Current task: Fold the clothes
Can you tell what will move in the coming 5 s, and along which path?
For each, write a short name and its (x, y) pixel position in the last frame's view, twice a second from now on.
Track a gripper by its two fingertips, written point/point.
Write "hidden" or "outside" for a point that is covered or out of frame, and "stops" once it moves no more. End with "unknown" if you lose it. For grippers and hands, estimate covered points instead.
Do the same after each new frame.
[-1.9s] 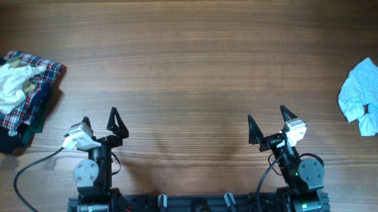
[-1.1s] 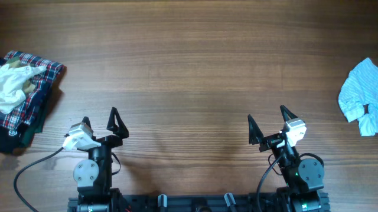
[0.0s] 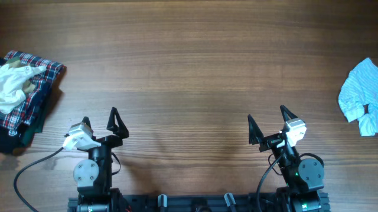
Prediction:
light blue striped baby pants: (362, 95) (362, 95) (362, 95) hidden (362, 95) (362, 95) (362, 95) (354, 89) (304, 64) (209, 63) (194, 67)
robot's right gripper: (250, 115)/(280, 106) (250, 115)/(280, 106) (251, 115)/(280, 106) (310, 76)/(356, 82) outside (375, 50)/outside (358, 56)/(371, 72) (361, 64)/(361, 64) (292, 23)/(292, 23) (160, 68)/(165, 63) (212, 49)/(213, 48)

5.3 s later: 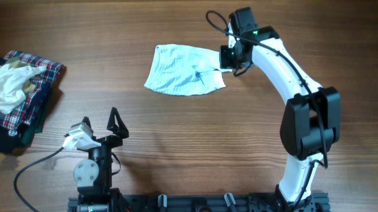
light blue striped baby pants: (185, 69) (185, 69) (187, 70) (188, 71) (190, 72) (190, 72) (200, 70) (200, 70) (201, 69) stops
robot's right gripper: (226, 64)/(226, 64) (215, 75)/(215, 75) (222, 83)/(222, 83) (232, 85)/(233, 85) (229, 51)/(229, 51) (226, 60)/(226, 60) (224, 55)/(244, 52) (239, 86)/(240, 86) (244, 83)/(244, 83) (247, 81)/(257, 82) (243, 56)/(263, 56)

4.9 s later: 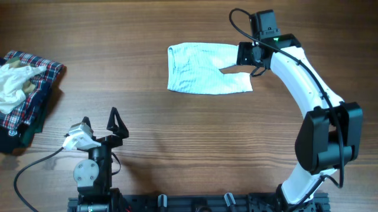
robot's left gripper: (87, 118)/(113, 108) (89, 110)/(116, 105) (142, 32)/(168, 27) (172, 38)/(196, 37) (165, 47)/(189, 46) (164, 48)/(183, 47) (169, 49)/(175, 49) (172, 47)/(173, 47) (164, 41)/(183, 41) (161, 42)/(176, 42) (169, 42)/(169, 42)
robot's right gripper: (243, 56)/(265, 58) (242, 59)/(262, 58) (242, 49)/(258, 48) (241, 35)/(256, 35) (239, 45)/(254, 43) (239, 44)/(254, 43) (239, 51)/(251, 50) (243, 48)/(247, 47) (236, 43)/(251, 42) (236, 45)/(248, 44) (240, 44)/(240, 44)

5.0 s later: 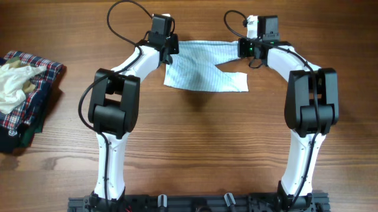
light blue striped baby pants: (201, 67) (201, 66) (200, 67) (200, 70) (201, 74) (201, 67) (196, 34) (200, 52) (208, 68) (219, 80) (213, 81)
robot's left gripper: (169, 42)/(169, 42) (169, 36)/(170, 36) (168, 40)/(168, 40) (172, 48)/(172, 48) (171, 51)/(171, 51) (174, 46)/(174, 46) outside (165, 35)/(165, 35) (175, 49)/(175, 49) (197, 51)/(198, 51) (201, 53)/(201, 53)
robot's right gripper: (240, 44)/(240, 44) (241, 38)/(241, 38) (240, 42)/(240, 42) (237, 52)/(237, 52) (239, 65)/(239, 65) (238, 57)/(238, 57) (244, 4)/(244, 4) (247, 40)/(247, 40) (255, 58)/(255, 58) (277, 57)/(278, 57) (264, 51)/(264, 51)

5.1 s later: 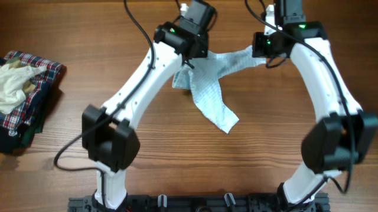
light blue striped baby pants: (211, 81) (206, 74) (204, 71) (203, 69) (205, 68) (208, 66) (209, 67) (209, 67) (207, 69) (205, 70) (203, 71)
robot's left gripper: (193, 45)/(193, 45) (179, 39)/(179, 39) (166, 28)/(191, 29) (155, 48)/(159, 48) (151, 49)/(153, 49) (160, 55)/(160, 55) (185, 81)/(185, 81) (177, 80)/(178, 80) (179, 88)/(179, 88) (160, 88)/(169, 87) (171, 62)/(180, 60)
robot's right gripper: (257, 48)/(258, 48) (244, 42)/(244, 42) (234, 42)/(257, 42) (236, 90)/(236, 90) (237, 96)/(237, 96) (250, 76)/(250, 76) (237, 71)/(255, 70) (237, 73)/(256, 72) (238, 76)/(256, 74) (238, 75)/(255, 73) (243, 55)/(243, 55)

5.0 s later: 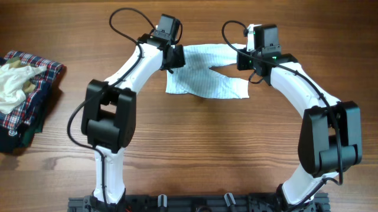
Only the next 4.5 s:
light blue striped baby pants: (203, 71) (203, 71) (205, 72) (207, 73) (207, 74) (207, 74) (214, 72) stops
robot's left gripper: (171, 62)/(180, 60) (172, 67)/(180, 66) (169, 67)/(177, 66) (164, 61)/(172, 59) (181, 54)/(189, 54) (179, 57)/(189, 56) (178, 58)/(188, 57) (174, 65)/(185, 64) (166, 74)/(181, 72) (171, 92)/(185, 90)
robot's right gripper: (243, 55)/(243, 55) (236, 58)/(236, 58) (240, 66)/(240, 66) (236, 63)/(248, 63) (248, 74)/(248, 74) (245, 87)/(245, 87) (256, 82)/(256, 82) (243, 78)/(259, 79) (243, 87)/(258, 88) (245, 87)/(256, 88)

